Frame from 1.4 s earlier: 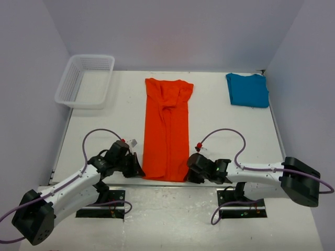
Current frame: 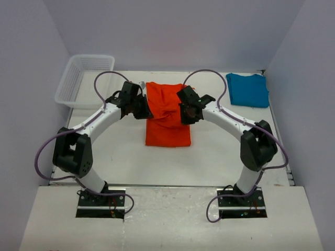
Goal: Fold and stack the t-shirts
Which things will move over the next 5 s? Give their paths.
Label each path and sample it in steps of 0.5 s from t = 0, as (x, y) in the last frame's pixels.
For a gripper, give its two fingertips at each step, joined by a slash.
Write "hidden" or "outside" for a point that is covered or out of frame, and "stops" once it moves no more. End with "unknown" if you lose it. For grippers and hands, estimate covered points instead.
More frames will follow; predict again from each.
orange t-shirt: (168, 115) (168, 115) (168, 115) (168, 115) (168, 115) (169, 114) (169, 115) (167, 121) (167, 134) (163, 142) (161, 142)
robot's left gripper: (153, 117)/(153, 117) (153, 116)/(153, 116) (148, 95)/(154, 95) (166, 110)/(166, 110) (170, 121)/(170, 121) (167, 110)/(167, 110) (169, 110)/(169, 110) (161, 121)/(161, 121) (164, 132)/(164, 132) (160, 142)/(160, 142) (155, 127)/(159, 128)
robot's right gripper: (185, 124)/(185, 124) (180, 114)/(184, 114) (181, 102)/(193, 101) (184, 116)/(184, 116) (177, 123)/(177, 123) (179, 134)/(179, 134) (179, 136)/(179, 136) (181, 141)/(181, 141) (178, 159)/(178, 159) (177, 168)/(177, 168) (171, 159)/(182, 157)

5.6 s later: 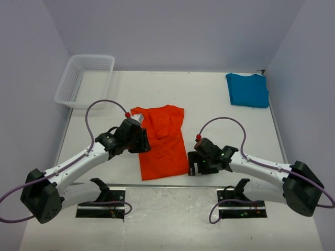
orange t-shirt: (161, 142) (161, 142) (160, 142) (160, 143) (160, 143) (160, 143) (162, 145) (165, 146) (165, 138) (165, 130) (167, 126)
robot's left gripper: (144, 149)/(150, 148) (142, 161)/(149, 160) (139, 164)/(146, 163) (135, 167)/(142, 166) (131, 177)/(140, 175) (139, 178)/(146, 176) (143, 177)/(143, 177) (143, 172)/(143, 172) (145, 150)/(145, 150) (144, 119)/(144, 119) (148, 112)/(148, 112)
robot's right gripper: (189, 174)/(204, 173) (182, 166)/(194, 167) (177, 165)/(186, 169) (180, 171)/(181, 171) (180, 171)/(180, 171) (181, 171)/(181, 171) (183, 172)/(183, 172) (184, 181)/(184, 181) (187, 159)/(187, 159) (185, 128)/(185, 128) (184, 117)/(184, 117)

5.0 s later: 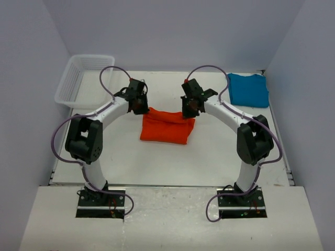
robot's left gripper: (148, 112)/(148, 112) (143, 97)/(150, 96) (165, 97)/(165, 97) (160, 109)/(160, 109) (156, 109)/(156, 109) (154, 112)/(154, 112) (154, 104)/(154, 104) (158, 125)/(158, 125) (152, 136)/(152, 136) (155, 125)/(155, 125) (162, 113)/(162, 113)
robot's right gripper: (184, 118)/(184, 118) (178, 108)/(191, 108) (183, 109)/(183, 109) (174, 122)/(174, 122) (178, 128)/(178, 128) (183, 127)/(183, 127) (181, 105)/(181, 105) (187, 109)/(187, 109) (187, 111)/(187, 111) (188, 97)/(193, 98) (185, 120)/(199, 123)

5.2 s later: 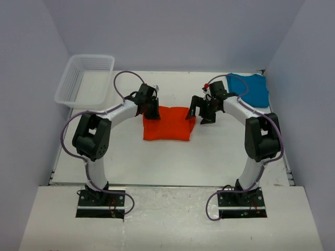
orange t-shirt: (169, 123) (169, 123) (169, 123) (169, 123) (169, 123) (169, 123) (168, 124) (167, 124) (167, 125) (167, 125) (176, 115)
robot's left gripper: (160, 119)/(160, 119) (159, 121)/(159, 121) (161, 113)/(167, 114) (160, 121)/(166, 122) (155, 117)/(155, 117) (155, 119)/(155, 119) (155, 119)/(155, 119) (155, 120)/(155, 120) (155, 122)/(155, 122) (155, 120)/(155, 120) (157, 113)/(157, 113)
robot's right gripper: (187, 119)/(200, 123) (186, 123)/(198, 129) (187, 122)/(199, 128) (188, 120)/(199, 126) (188, 119)/(200, 126) (188, 119)/(199, 126) (179, 121)/(191, 128) (173, 122)/(184, 129) (177, 129)/(178, 130) (180, 127)/(180, 127) (188, 116)/(189, 116)

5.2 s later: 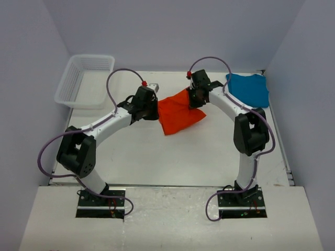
orange t-shirt: (179, 112) (195, 95) (212, 89) (220, 88) (228, 87) (234, 85) (241, 83) (247, 89) (251, 90) stops
robot's left gripper: (159, 117)/(159, 117) (161, 126)/(161, 126) (160, 124)/(161, 124) (161, 124)/(161, 125) (161, 125)/(161, 125) (161, 126)/(161, 126) (161, 126)/(161, 126) (160, 130)/(161, 130) (159, 135)/(160, 135) (155, 133)/(156, 133) (149, 128)/(152, 128)
robot's right gripper: (191, 108)/(191, 108) (204, 83)/(204, 83) (220, 82)/(220, 82) (228, 82)/(229, 82) (237, 80)/(238, 80) (242, 76)/(242, 76) (249, 75)/(250, 75) (255, 89)/(255, 89) (258, 86)/(274, 85) (234, 67)/(243, 67) (214, 109)/(226, 110)

